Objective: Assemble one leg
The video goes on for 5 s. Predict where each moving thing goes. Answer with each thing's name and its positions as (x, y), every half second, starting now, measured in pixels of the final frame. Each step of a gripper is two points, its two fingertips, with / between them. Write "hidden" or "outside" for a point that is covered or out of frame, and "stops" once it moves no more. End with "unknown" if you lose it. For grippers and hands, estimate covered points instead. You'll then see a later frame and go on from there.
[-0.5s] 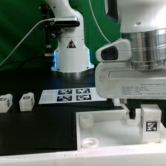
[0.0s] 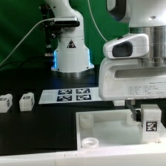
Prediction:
gripper: (138, 120)/outside (145, 119)/(162, 121) (144, 119)/(158, 123) (146, 118)/(152, 124) (142, 116)/(158, 127) (139, 119)/outside (137, 123)/outside (144, 122)/(164, 121) (144, 121)/(161, 123) (145, 120)/(157, 125) (149, 120)/(153, 126)

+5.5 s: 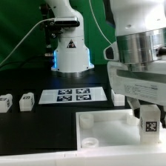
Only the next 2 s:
white table leg with tags: (150, 124) (150, 124) (150, 124) (150, 124) (143, 124)
white square tabletop: (121, 130) (121, 130) (121, 130) (120, 129) (114, 129)
gripper: (143, 117)/(163, 126) (137, 120)/outside (136, 123)/outside (143, 122)/(161, 122) (134, 122)/(150, 124)

